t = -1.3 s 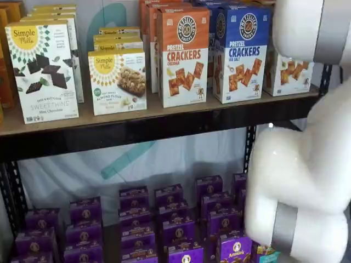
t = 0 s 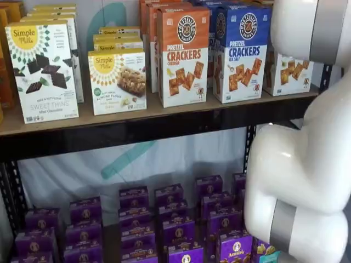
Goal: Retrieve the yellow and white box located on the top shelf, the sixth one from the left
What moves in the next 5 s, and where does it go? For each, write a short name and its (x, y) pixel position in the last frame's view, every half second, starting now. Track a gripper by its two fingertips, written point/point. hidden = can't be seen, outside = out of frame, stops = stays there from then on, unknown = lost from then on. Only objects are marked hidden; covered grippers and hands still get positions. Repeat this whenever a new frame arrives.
robot gripper: (293, 10)/(300, 16) (296, 10)/(303, 16) (298, 9)/(304, 15) (299, 7)/(305, 13) (299, 7)/(306, 13) (299, 7)/(306, 13) (299, 7)/(306, 13) (300, 7)/(306, 13) (301, 7)/(307, 13) stops

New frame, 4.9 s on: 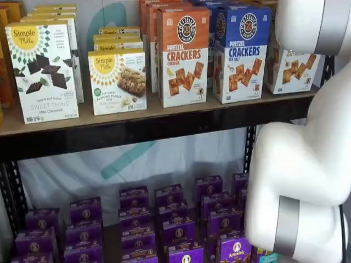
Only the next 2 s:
yellow and white pretzel cracker box: (295, 47) (302, 48) (307, 65) (303, 80) (293, 91)
robot gripper: (303, 6)/(309, 12) (305, 8)/(312, 14) (311, 23)/(318, 30) (309, 36)/(316, 43) (300, 45)/(307, 53)

